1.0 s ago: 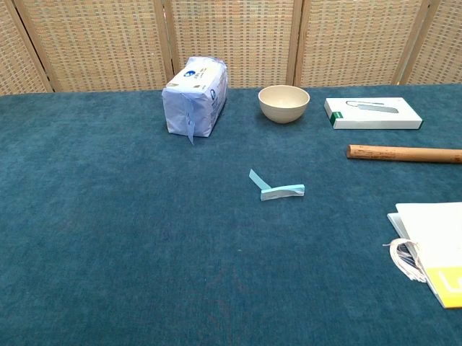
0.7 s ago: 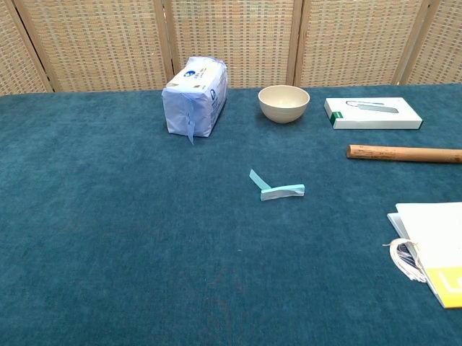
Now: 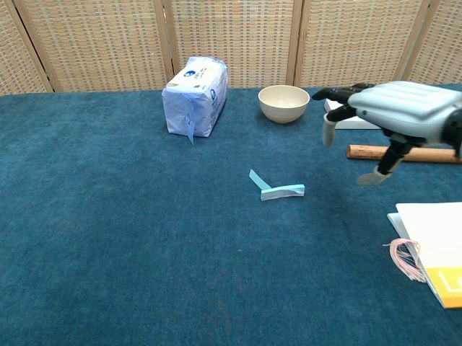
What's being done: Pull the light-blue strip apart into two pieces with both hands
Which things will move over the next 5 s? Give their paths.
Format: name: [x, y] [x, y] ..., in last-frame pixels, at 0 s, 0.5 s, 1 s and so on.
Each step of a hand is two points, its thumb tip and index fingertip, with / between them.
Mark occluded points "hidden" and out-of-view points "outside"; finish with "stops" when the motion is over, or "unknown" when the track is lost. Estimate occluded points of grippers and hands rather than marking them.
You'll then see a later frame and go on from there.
light-blue sticky note pad strip: [282, 192] [282, 192] [282, 192] [282, 192] [279, 192] [256, 167] [230, 163] [227, 164] [228, 164] [230, 164] [232, 163]
thin light-blue paper slip: [260, 181] [260, 181] [260, 181] [260, 181] [256, 182] [230, 158] [201, 156] [200, 154] [200, 154] [203, 155] [206, 155]
left robot hand: outside outside outside outside outside outside [113, 116]/[136, 66] [156, 145]/[168, 112] [175, 157]/[185, 132] [192, 157]/[199, 141] [198, 150]/[200, 145]
right robot hand: [359, 181]/[328, 146] [307, 186]/[289, 162] [300, 192]/[290, 180] [292, 192]/[287, 187] [288, 191]/[285, 187] [265, 166]/[262, 161] [239, 160]/[236, 156] [236, 161]/[234, 156] [238, 162]/[236, 157] [240, 164]/[238, 158] [242, 161]/[240, 156]

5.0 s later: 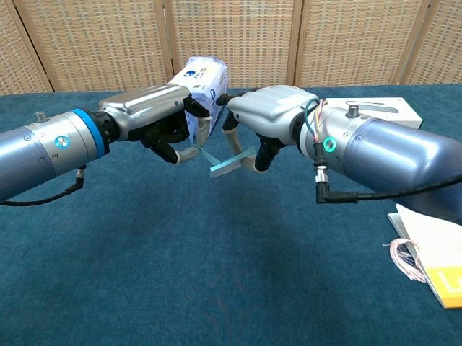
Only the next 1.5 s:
light-blue sticky note pad strip: [232, 163] [235, 156] [258, 161] [263, 191]
thin light-blue paper slip: [206, 155] [206, 151] [135, 156] [128, 187]
left robot hand: [198, 150]/[200, 145] [195, 149]/[196, 144] [114, 146]/[123, 129] [74, 154]/[108, 85]
right robot hand: [242, 161]/[240, 156] [244, 156]/[243, 151] [270, 157]/[261, 140] [286, 175]/[253, 109]

